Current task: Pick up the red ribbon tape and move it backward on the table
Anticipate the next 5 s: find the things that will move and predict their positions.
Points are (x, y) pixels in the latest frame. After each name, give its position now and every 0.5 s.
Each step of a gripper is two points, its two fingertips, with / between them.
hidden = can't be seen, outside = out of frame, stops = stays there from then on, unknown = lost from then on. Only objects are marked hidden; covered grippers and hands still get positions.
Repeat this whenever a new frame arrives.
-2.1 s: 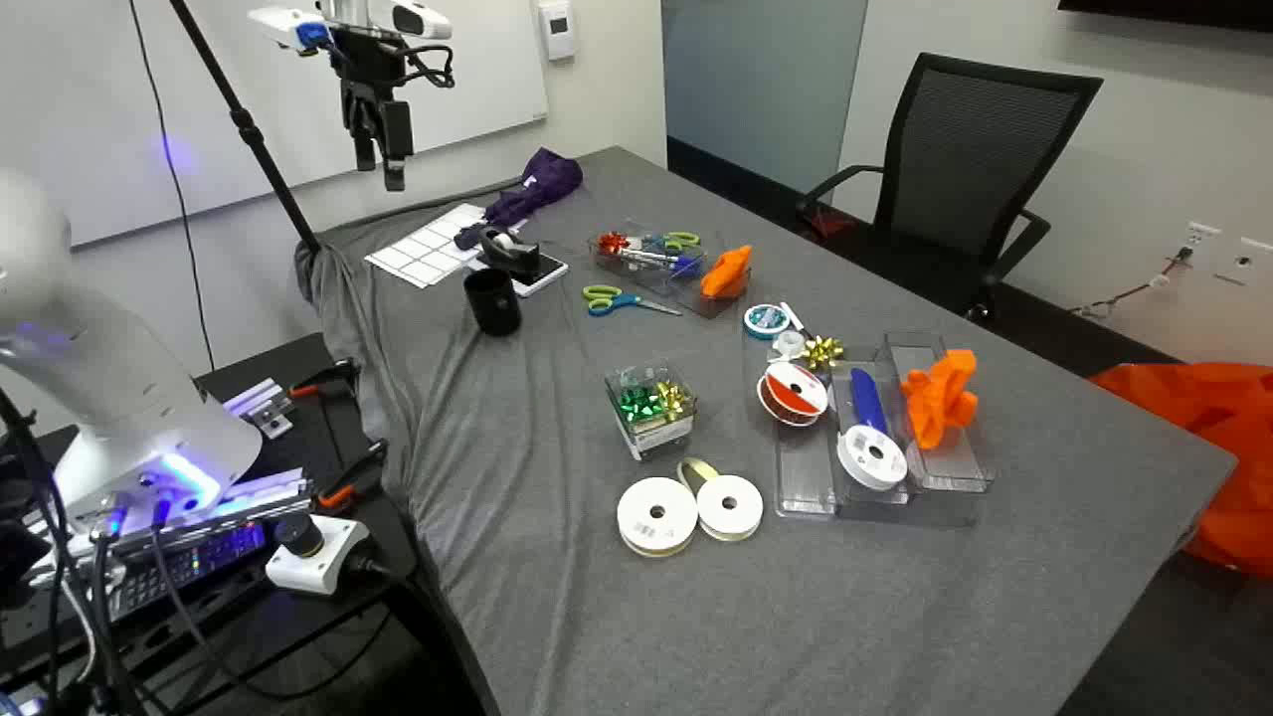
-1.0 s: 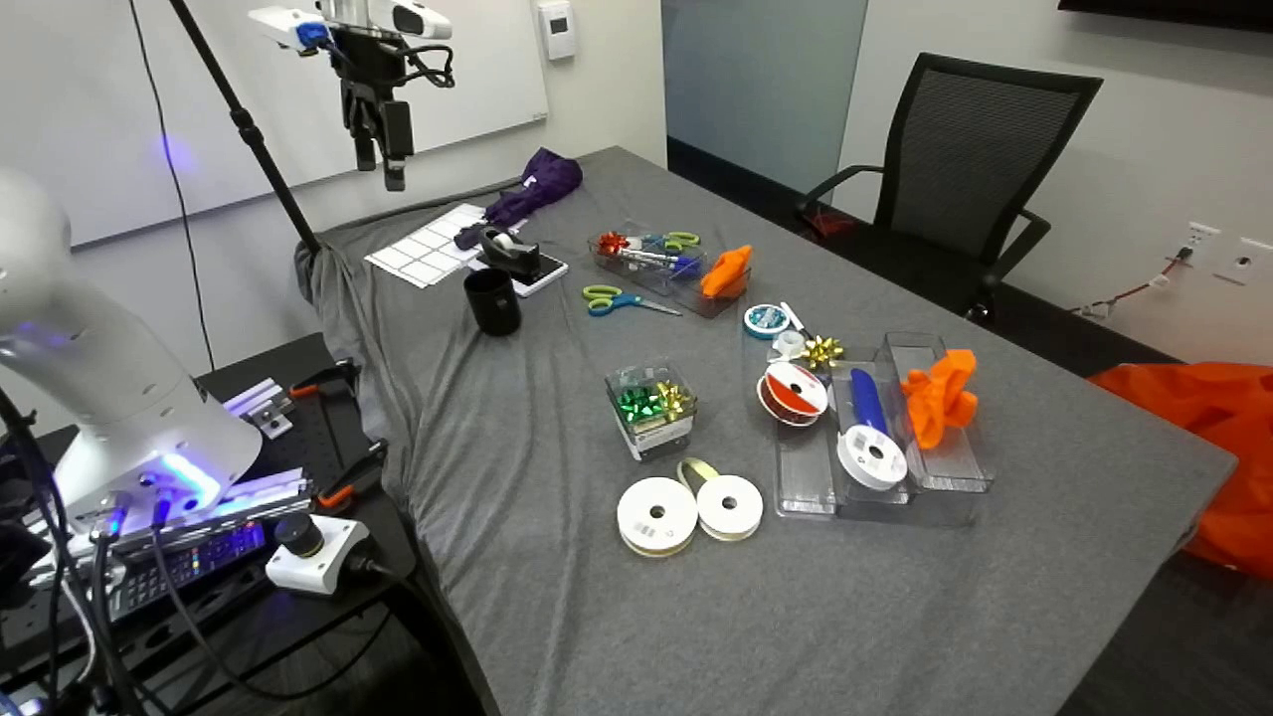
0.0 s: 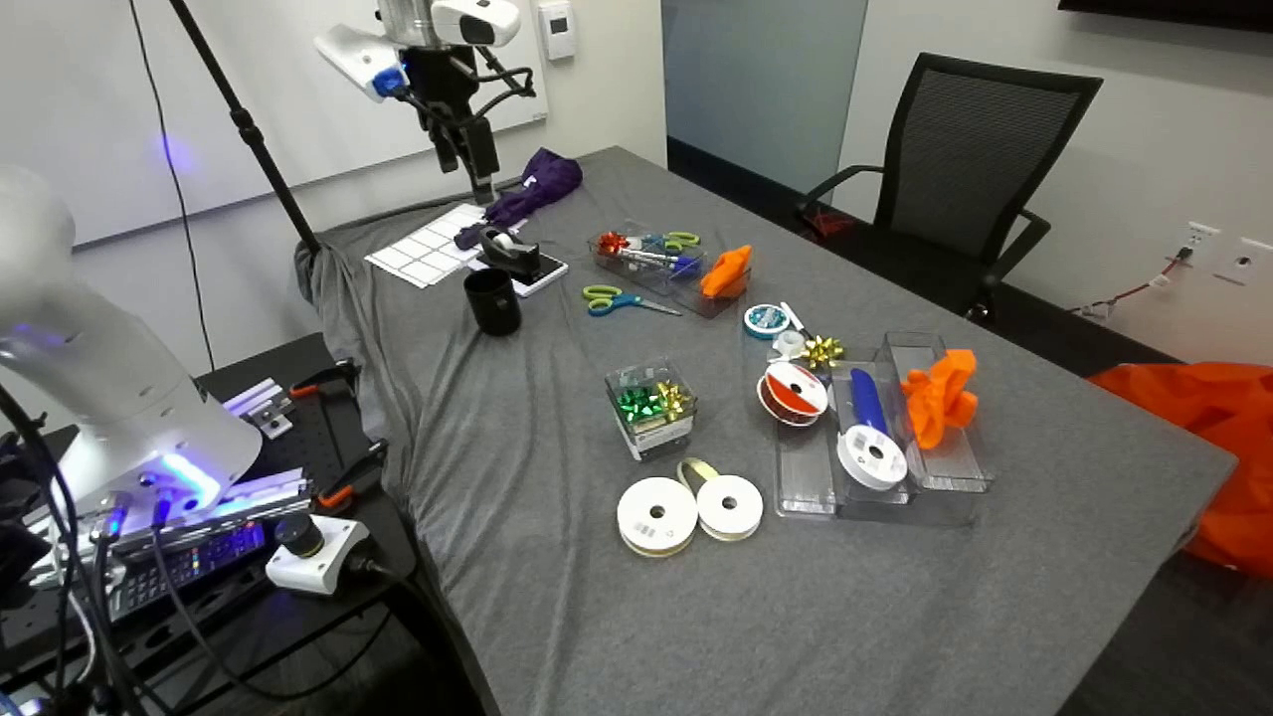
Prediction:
gripper: (486, 199)/(452, 172) (558, 190)/(524, 166) (559, 190)/(524, 166) (559, 193)/(526, 167) (579, 223)/(551, 189) (644, 230)/(613, 203) (705, 243)/(664, 233) (705, 240)/(665, 231) (755, 269)/(715, 274) (764, 314)/(726, 321) (770, 339)/(727, 349)

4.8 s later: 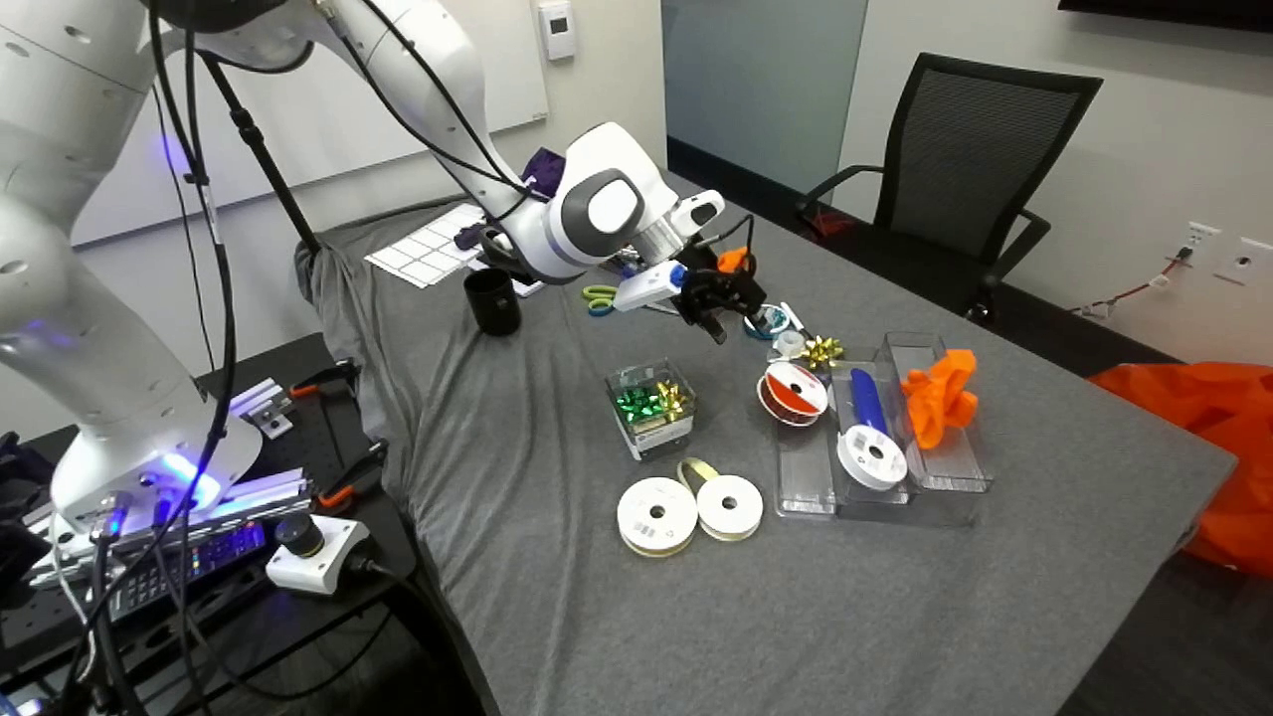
red ribbon spool: (792, 394) (792, 394) (792, 394) (792, 385) (792, 376) (789, 365) (736, 318) (708, 298) (687, 295) (640, 302) (598, 306)
gripper: (764, 329)/(723, 338) (779, 354)/(734, 366) (794, 368)/(749, 382) (799, 375)/(775, 383) (803, 369)/(788, 375) (789, 344)/(773, 348) (742, 301)/(727, 300) (711, 280)/(697, 277) (697, 279)/(683, 277) (642, 291)/(627, 289) (602, 294)/(587, 292)

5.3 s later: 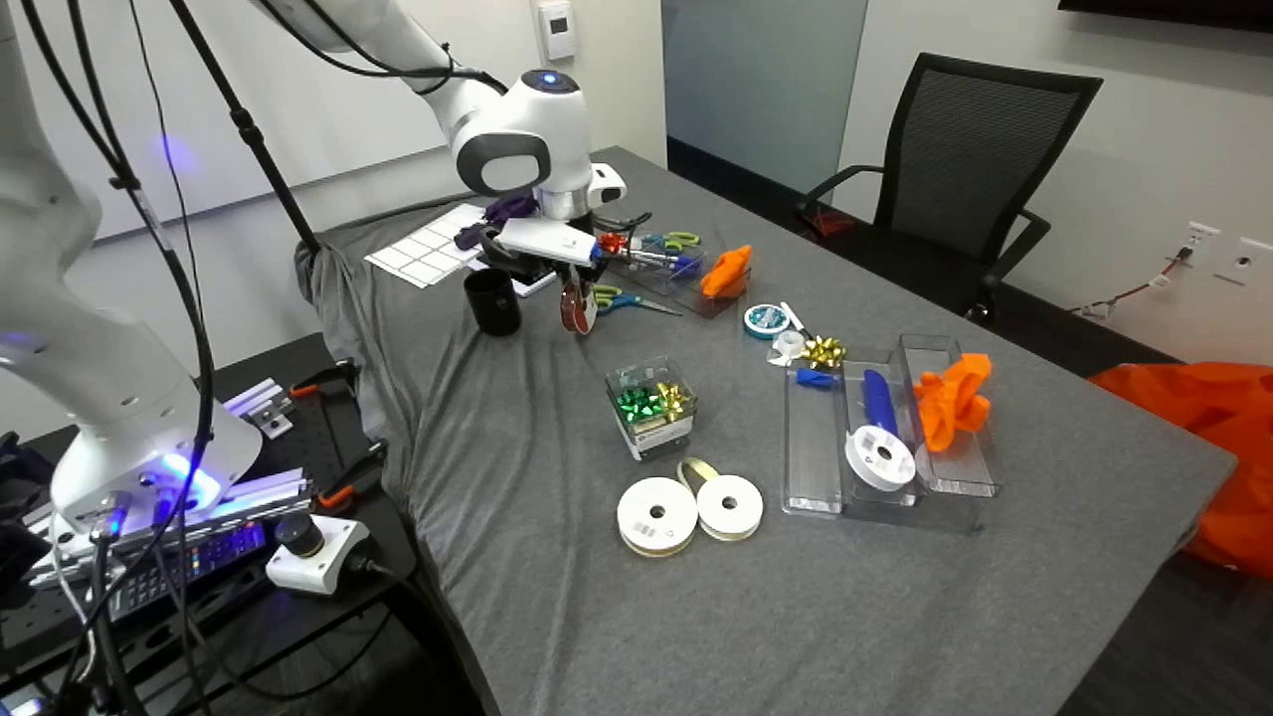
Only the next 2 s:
gripper: (586, 293)/(571, 290) (576, 296)/(560, 291) (587, 301)/(547, 289) (590, 297)/(541, 289) (585, 288)/(531, 289)

